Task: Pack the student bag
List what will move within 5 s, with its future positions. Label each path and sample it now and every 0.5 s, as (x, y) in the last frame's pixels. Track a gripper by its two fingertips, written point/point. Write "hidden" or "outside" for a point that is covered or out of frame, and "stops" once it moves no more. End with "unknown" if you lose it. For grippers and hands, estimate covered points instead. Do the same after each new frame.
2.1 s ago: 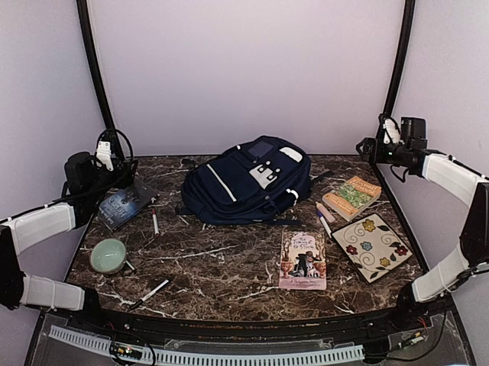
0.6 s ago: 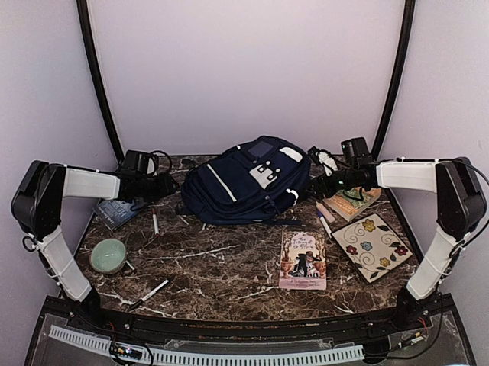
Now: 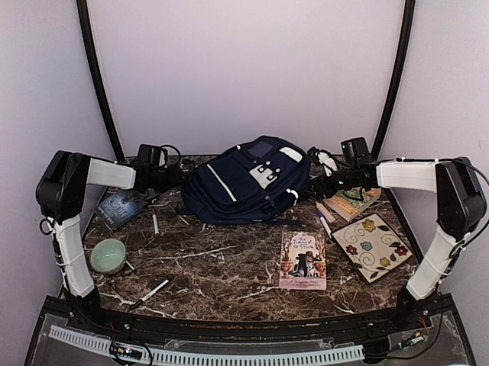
navy backpack: (246, 182) (247, 183) (241, 188) (236, 195) (234, 199) (235, 199) (235, 199) (237, 198) (236, 198) (228, 199) (228, 199)
left gripper: (189, 180)/(185, 172) (188, 185)/(186, 181) (177, 194)/(177, 190) (192, 225)/(191, 221) (208, 250)/(206, 241) (222, 235)/(224, 229) (220, 242)/(227, 235) (227, 236)/(231, 232) (234, 234)/(235, 230) (244, 237)/(247, 233) (269, 244)/(272, 237)
right gripper: (307, 184)/(310, 195) (306, 188)/(307, 195) (305, 190)/(306, 194) (286, 177)/(288, 181) (284, 168)/(287, 178) (306, 179)/(317, 189) (309, 180)/(321, 190) (303, 185)/(311, 192) (288, 185)/(291, 191) (277, 173)/(281, 181) (306, 181)/(316, 188)

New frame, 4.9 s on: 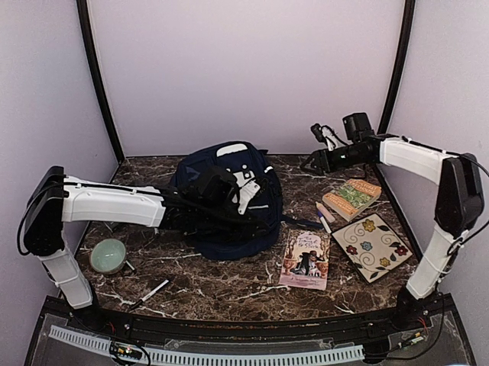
pink illustrated book: (305, 259) (305, 259) (305, 259) (303, 258) (299, 256) (297, 254) (294, 252) (286, 250) stops
left gripper: (265, 233)/(268, 226) (279, 271)/(283, 266) (282, 263)/(289, 258) (282, 257)/(290, 253) (280, 253)/(290, 249) (279, 248)/(291, 244) (278, 243)/(292, 238) (282, 244)/(296, 236) (277, 246)/(290, 239) (264, 250)/(274, 246) (263, 251)/(272, 246)
right gripper: (301, 166)/(310, 173) (321, 224)/(331, 230) (326, 249)/(335, 253) (326, 255)/(335, 258) (322, 253)/(329, 256) (320, 252)/(328, 255) (318, 251)/(326, 254) (312, 248)/(320, 250) (310, 247)/(318, 249) (312, 232)/(318, 237) (304, 225)/(309, 229)

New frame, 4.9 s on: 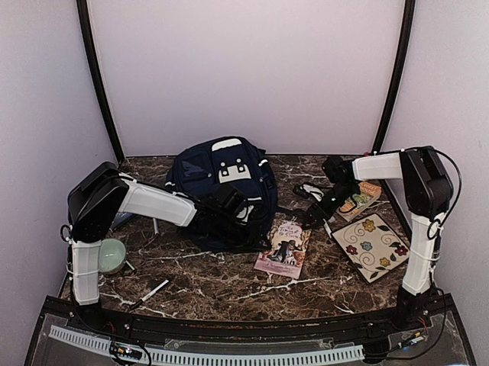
pink illustrated book: (283, 249) (282, 250) (279, 253) (276, 257) (276, 257) (276, 256) (276, 254) (278, 250) stops
left gripper: (263, 251)/(272, 246) (263, 251)/(273, 246) (257, 257)/(268, 252) (250, 263)/(261, 258) (250, 263)/(261, 258) (250, 263)/(261, 257) (250, 263)/(262, 257) (251, 263)/(263, 256) (253, 262)/(264, 255) (255, 261)/(266, 253) (256, 259)/(268, 251)
right gripper: (304, 224)/(309, 228) (303, 229)/(308, 232) (301, 237)/(307, 240) (302, 244)/(310, 246) (305, 249)/(313, 252) (298, 256)/(306, 261) (296, 246)/(304, 253) (297, 237)/(305, 246) (304, 231)/(310, 241) (308, 232)/(311, 241) (304, 236)/(308, 243)

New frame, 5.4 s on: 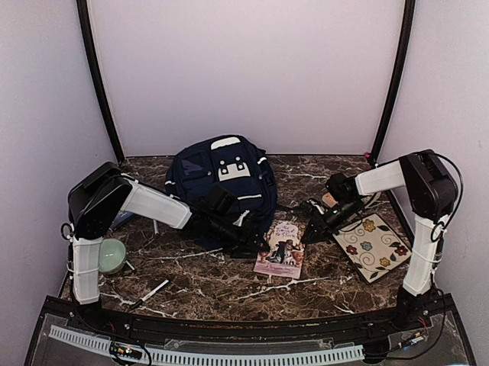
pink illustrated book: (280, 249) (280, 248) (281, 246) (282, 245) (285, 243) (287, 242) (285, 244) (280, 244) (279, 245) (276, 241) (274, 228)
left gripper: (258, 257)/(270, 249) (258, 257)/(270, 249) (258, 257)/(270, 249) (259, 256)/(270, 249) (262, 254)/(271, 248) (264, 252)/(270, 247) (264, 252)/(267, 248) (259, 250)/(261, 248) (255, 249)/(258, 247) (254, 246)/(257, 244) (256, 233)/(259, 230)
right gripper: (302, 239)/(306, 244) (298, 239)/(304, 244) (296, 236)/(303, 241) (297, 236)/(303, 240) (299, 234)/(305, 238) (301, 234)/(307, 238) (302, 232)/(309, 237) (302, 205)/(307, 211) (289, 207)/(294, 213) (285, 217)/(291, 220) (283, 208)/(288, 211)

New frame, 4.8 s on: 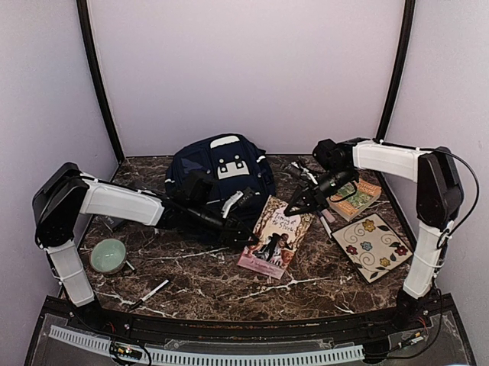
pink illustrated book: (275, 236) (273, 218) (271, 200) (269, 198) (268, 197) (265, 197) (263, 193) (264, 189) (273, 172) (290, 170) (299, 172)
left gripper: (256, 243)/(259, 240) (256, 221)/(259, 218) (257, 200)/(260, 197) (252, 197)/(255, 194) (249, 195)/(252, 192) (247, 197)/(251, 194) (244, 194)/(248, 191) (244, 197)/(247, 194) (240, 214)/(242, 210) (228, 205)/(232, 198) (229, 219)/(237, 213)
right gripper: (285, 212)/(290, 214) (281, 203)/(286, 206) (277, 195)/(282, 198) (280, 197)/(285, 200) (282, 199)/(287, 203) (282, 201)/(287, 205) (274, 195)/(277, 198) (275, 190)/(279, 193) (282, 174)/(286, 177) (298, 174)/(302, 178) (307, 174)/(311, 178)

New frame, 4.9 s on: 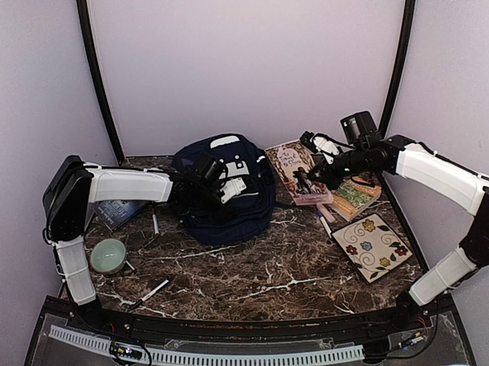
navy backpack: (222, 189) (222, 189) (220, 182) (222, 183) (225, 186) (232, 193) (238, 198) (243, 202) (248, 203) (251, 210) (251, 211)
pink illustrated book: (299, 172) (301, 171) (300, 173) (295, 182) (285, 199) (272, 214) (259, 220) (246, 216) (249, 218) (250, 224) (250, 224)
left gripper: (229, 218)/(237, 213) (230, 222)/(239, 217) (232, 218)/(237, 214) (234, 200)/(236, 197) (233, 185)/(236, 182) (234, 188)/(236, 184) (234, 193)/(237, 189) (234, 201)/(236, 198) (230, 205)/(232, 201) (231, 209)/(233, 205) (235, 210)/(238, 206)
right gripper: (307, 175)/(311, 178) (309, 173)/(313, 177) (309, 175)/(313, 179) (304, 183)/(307, 187) (294, 198)/(298, 201) (283, 209)/(287, 212) (270, 213)/(274, 216) (256, 211)/(260, 214) (258, 211)/(267, 218) (268, 229)/(274, 235) (267, 237)/(273, 242)

